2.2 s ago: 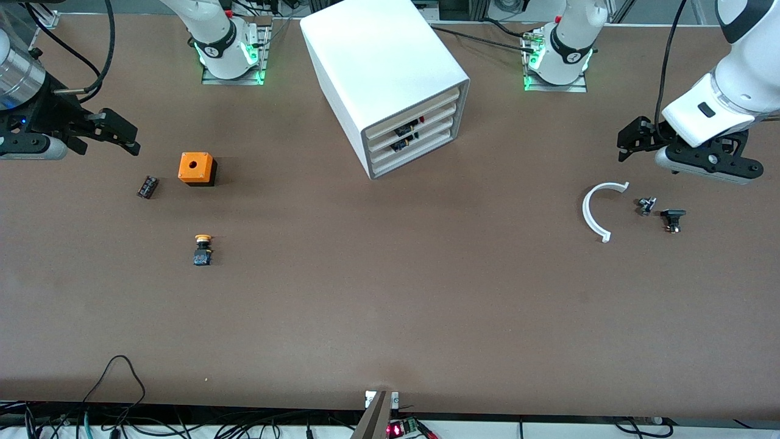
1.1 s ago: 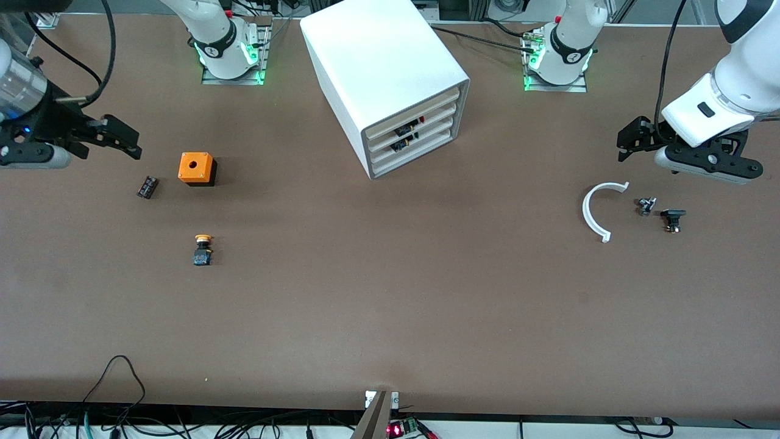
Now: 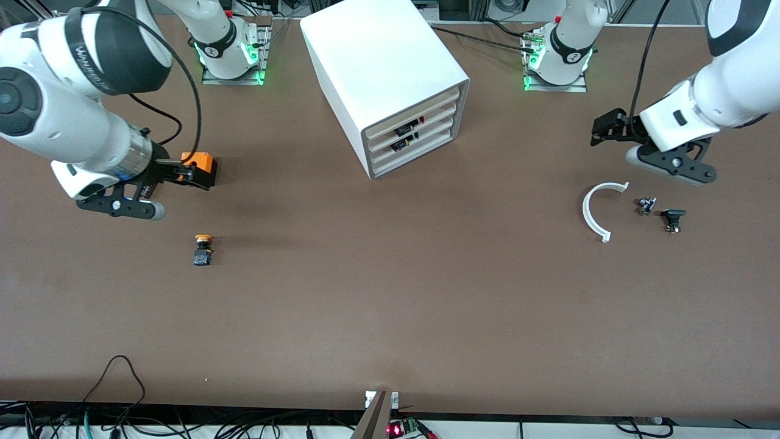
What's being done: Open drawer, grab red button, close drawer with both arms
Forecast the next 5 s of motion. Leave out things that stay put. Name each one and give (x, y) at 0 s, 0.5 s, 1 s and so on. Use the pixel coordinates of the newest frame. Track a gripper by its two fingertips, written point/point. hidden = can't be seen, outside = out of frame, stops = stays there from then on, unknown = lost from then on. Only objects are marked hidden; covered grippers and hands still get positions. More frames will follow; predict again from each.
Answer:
white drawer: (397, 105) (397, 105) (397, 105) (397, 105) (397, 105) (397, 105) (398, 106) (402, 113) (411, 128) (421, 144) (422, 145)
red push button: (408, 126) (408, 126) (408, 126) (408, 126) (408, 126) (408, 126) (409, 126) (413, 134) (424, 150) (434, 167) (435, 168)
robot's left gripper: (591, 141)/(632, 155) (525, 139)/(546, 162) (475, 140)/(484, 161) (459, 124)/(463, 143) (446, 120)/(448, 134) (438, 116)/(439, 125) (435, 116)/(435, 119) (443, 130)/(443, 133) (455, 153)/(455, 156) (460, 165)/(461, 169) (467, 168)/(470, 183)
robot's right gripper: (166, 179)/(208, 186) (208, 180)/(248, 195) (260, 179)/(296, 201) (305, 171)/(336, 197) (317, 169)/(346, 197) (325, 173)/(352, 204) (329, 172)/(355, 203) (340, 167)/(365, 199) (374, 159)/(397, 189) (399, 156)/(422, 185) (410, 157)/(433, 183)

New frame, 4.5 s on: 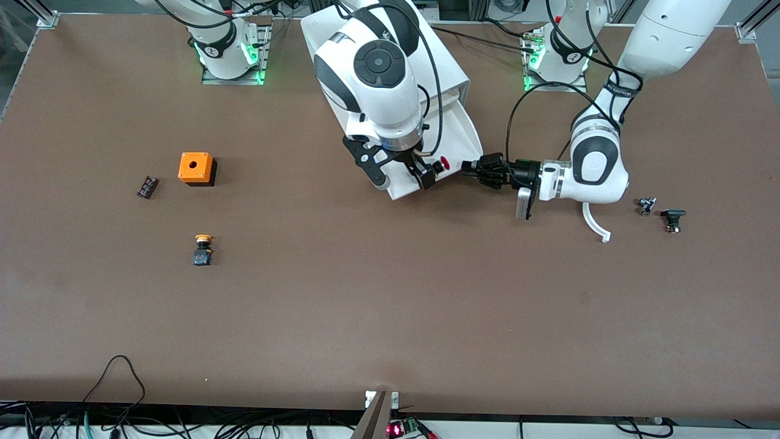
white drawer: (422, 145) (422, 145) (422, 145) (422, 145) (422, 145) (422, 145) (422, 145) (422, 145) (422, 145) (420, 143) (413, 132)
red push button: (435, 168) (435, 168) (435, 168) (435, 169) (436, 169) (403, 184) (333, 213) (265, 240) (230, 255) stops
robot's left gripper: (461, 166)/(462, 171) (468, 168)/(471, 183) (483, 168)/(491, 184) (515, 164)/(532, 179) (548, 164)/(580, 174) (571, 175)/(611, 183) (538, 206)/(577, 206) (467, 210)/(499, 199) (444, 198)/(475, 183) (437, 189)/(467, 175) (428, 177)/(459, 164)
robot's right gripper: (400, 156)/(423, 184) (412, 156)/(435, 183) (414, 158)/(436, 183) (420, 167)/(430, 179) (422, 169)/(432, 179) (387, 191)/(401, 199) (311, 229)/(328, 232) (252, 255)/(268, 254) (217, 270)/(232, 268) (215, 266)/(229, 263) (206, 268)/(234, 263)

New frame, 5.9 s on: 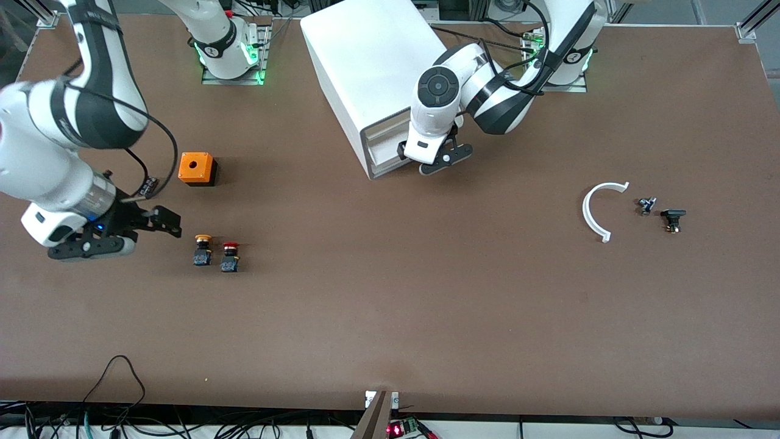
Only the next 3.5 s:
robot's left gripper: (410, 155)/(440, 141) (403, 145)/(432, 131) (402, 143)/(431, 129) (419, 153)/(450, 139) (477, 169)/(515, 164) (552, 182)/(597, 190) (606, 174)/(653, 179) (633, 157)/(683, 159)
robot's right gripper: (137, 238)/(177, 234) (115, 193)/(157, 193) (89, 143)/(134, 144) (88, 136)/(133, 137) (91, 135)/(135, 136) (76, 135)/(124, 133) stops

